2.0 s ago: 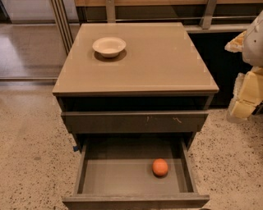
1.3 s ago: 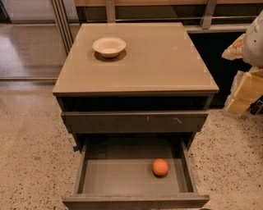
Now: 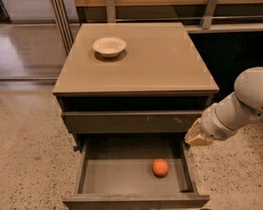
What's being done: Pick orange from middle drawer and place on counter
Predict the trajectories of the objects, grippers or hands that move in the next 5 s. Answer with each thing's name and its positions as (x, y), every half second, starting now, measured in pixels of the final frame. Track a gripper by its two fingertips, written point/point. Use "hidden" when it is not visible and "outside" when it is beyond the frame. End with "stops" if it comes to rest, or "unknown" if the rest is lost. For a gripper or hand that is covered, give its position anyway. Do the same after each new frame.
robot gripper with yellow fingers: (185, 138)/(186, 141) (185, 140)/(186, 143) (183, 146)/(183, 149) (180, 152)/(180, 155) (178, 155)/(179, 158) (174, 158)/(175, 162) (170, 160)/(171, 165) (171, 151)/(171, 178) (169, 150)/(168, 183) (165, 152)/(164, 184) (161, 153)/(159, 185)

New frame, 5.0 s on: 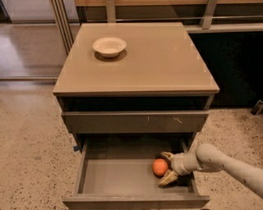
orange: (160, 167) (160, 167) (160, 167) (157, 167) (149, 164) (148, 155) (147, 146) (155, 119) (159, 102) (159, 96) (155, 83)
robot gripper with yellow fingers: (161, 153)/(159, 185) (160, 157)/(158, 179) (160, 158)/(158, 178) (156, 157)/(155, 178) (149, 153)/(148, 177) (148, 143)/(146, 169) (147, 133)/(145, 160) (155, 105)/(151, 134) (160, 88)/(154, 118) (161, 80)/(154, 111) (158, 68)/(150, 98)

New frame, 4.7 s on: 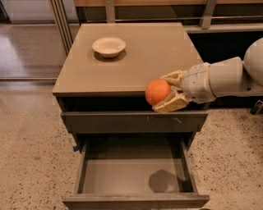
orange: (158, 93) (154, 78) (152, 69) (150, 65) (150, 65) (149, 65) stops
robot gripper with yellow fingers: (160, 78)/(153, 108) (156, 64)/(149, 92) (155, 56)/(146, 82) (154, 54)/(144, 77) (155, 55)/(143, 75) (153, 56)/(142, 75) (152, 57)/(141, 77) stops

